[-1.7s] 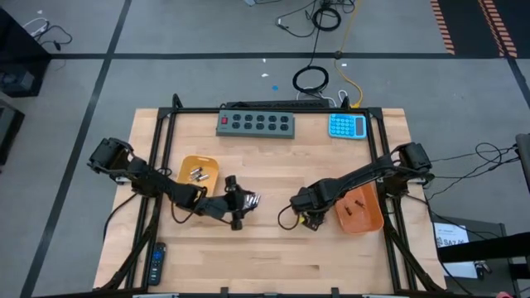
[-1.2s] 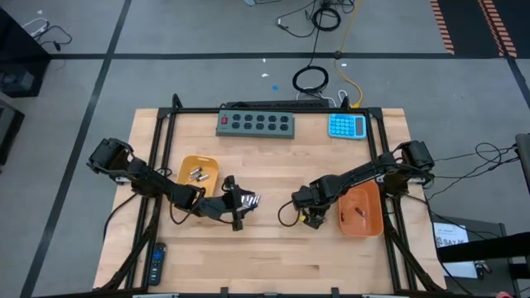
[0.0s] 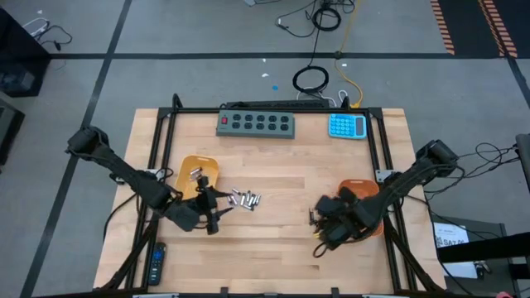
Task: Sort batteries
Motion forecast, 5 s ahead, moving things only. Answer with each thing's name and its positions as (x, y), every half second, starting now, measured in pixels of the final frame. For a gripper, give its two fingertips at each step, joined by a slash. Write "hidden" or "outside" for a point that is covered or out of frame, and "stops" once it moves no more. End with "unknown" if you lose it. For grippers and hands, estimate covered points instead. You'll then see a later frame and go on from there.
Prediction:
robot's left gripper: (231, 195)/(234, 208) (231, 196)/(232, 205) (236, 195)/(235, 204) (241, 196)/(238, 204) (244, 198)/(243, 206) (242, 198)/(245, 205) (243, 193)/(247, 200) (234, 197)/(236, 205) (229, 201)/(228, 209) stops
robot's right gripper: (320, 217)/(325, 208) (294, 196)/(298, 190) (291, 196)/(294, 190) (293, 191)/(296, 186) stops

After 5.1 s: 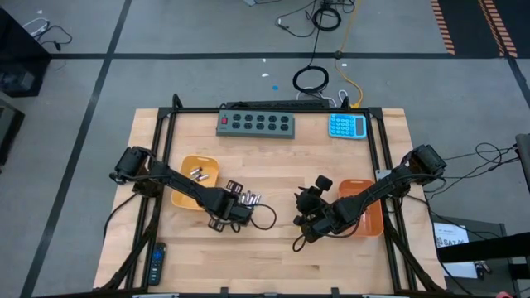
robot's left gripper: (232, 202)/(229, 207) (226, 201)/(225, 207) (224, 191)/(227, 196) (223, 193)/(225, 199) (223, 193)/(225, 199) (216, 199)/(217, 202) (220, 202)/(220, 202) (228, 211)/(229, 213) (222, 245)/(222, 249) stops

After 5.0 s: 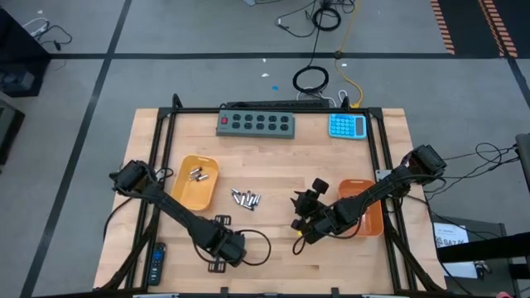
robot's left gripper: (225, 244)/(225, 248) (226, 235)/(225, 247) (225, 239)/(225, 240) (226, 224)/(226, 224) (237, 208)/(237, 218) (232, 208)/(232, 211) (235, 206)/(235, 207) (199, 186)/(201, 188) (216, 181)/(220, 194) (234, 194)/(232, 204) (236, 196)/(232, 204)

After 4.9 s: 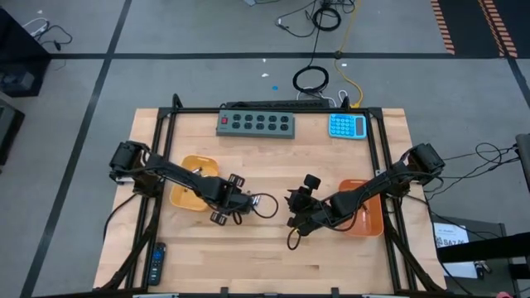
silver battery: hidden hidden hidden hidden hidden (236, 192) hidden hidden hidden hidden (201, 176)
robot's left gripper: (236, 196)/(232, 204) (238, 196)/(233, 204) (235, 201)/(233, 205) (234, 201)/(234, 204) (215, 184)/(216, 186) (216, 175)/(220, 186) (231, 184)/(232, 192) (238, 188)/(237, 196) (236, 194)/(236, 195) (210, 180)/(210, 181) (225, 169)/(230, 181)
robot's right gripper: (285, 195)/(288, 190) (285, 195)/(288, 190) (285, 195)/(288, 190) (285, 196)/(287, 190) (285, 199)/(287, 193) (284, 197)/(286, 191) (283, 199)/(285, 193) (283, 203)/(286, 197) (285, 202)/(287, 196) (285, 201)/(287, 196) (294, 206)/(296, 200)

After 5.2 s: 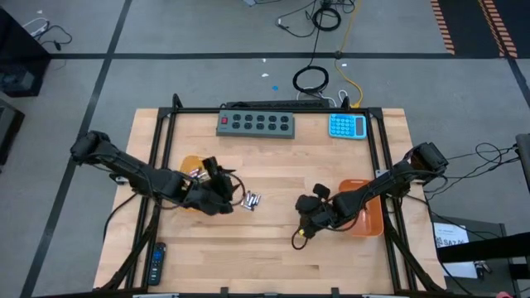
robot's left gripper: (236, 170)/(241, 183) (244, 176)/(248, 189) stops
robot's right gripper: (298, 211)/(301, 206) (304, 211)/(310, 204) (307, 208)/(314, 202) (311, 211)/(319, 207) (308, 217)/(316, 213) (309, 217)/(310, 216) (318, 202)/(319, 201) (355, 215)/(360, 213) (316, 219)/(322, 211) (308, 227)/(310, 218) (311, 228)/(312, 220)

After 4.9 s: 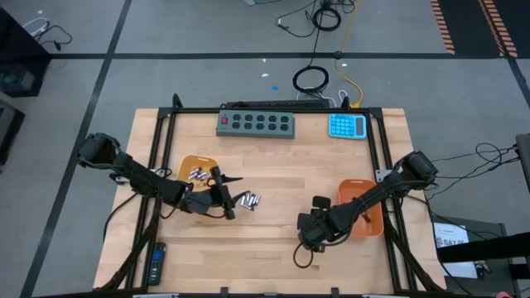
black battery: hidden hidden hidden hidden (322, 204) (324, 196) (325, 189) (327, 185) (327, 183) (327, 182) hidden
robot's left gripper: (243, 179)/(248, 192) (243, 178)/(248, 191) (243, 177)/(248, 190) (242, 178)/(247, 190) (242, 172)/(247, 184) (242, 167)/(248, 179) (242, 167)/(248, 179) (243, 170)/(248, 182) stops
robot's right gripper: (310, 229)/(311, 221) (313, 226)/(314, 219) (308, 224)/(308, 220) (327, 258)/(328, 253) (346, 266)/(344, 260) (347, 262)/(344, 256) (340, 259)/(340, 257) (352, 215)/(352, 214) (366, 211)/(369, 205) (340, 190)/(344, 183) (321, 170)/(325, 163)

